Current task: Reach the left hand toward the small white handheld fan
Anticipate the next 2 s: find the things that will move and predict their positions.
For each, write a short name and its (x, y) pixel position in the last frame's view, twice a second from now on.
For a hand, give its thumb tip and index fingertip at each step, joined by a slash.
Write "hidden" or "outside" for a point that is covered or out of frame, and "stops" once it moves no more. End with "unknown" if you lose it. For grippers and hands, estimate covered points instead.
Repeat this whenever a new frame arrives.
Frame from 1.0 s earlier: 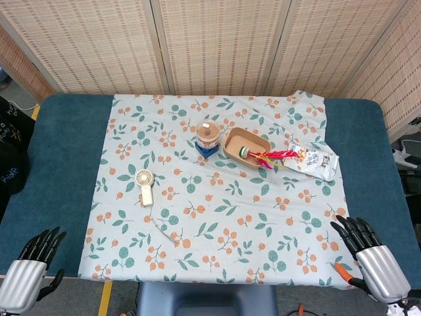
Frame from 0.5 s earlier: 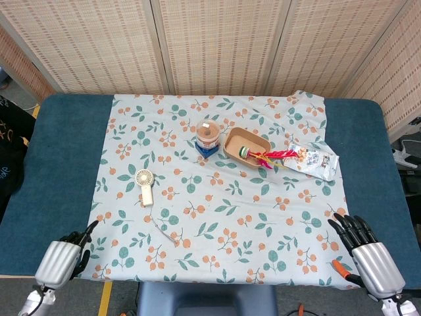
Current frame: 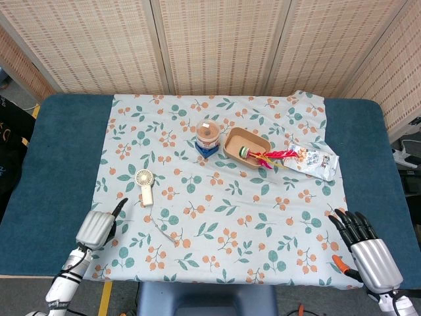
left robot hand: (114, 222)/(127, 199) (129, 212)/(141, 191) (133, 207)/(145, 187) stops

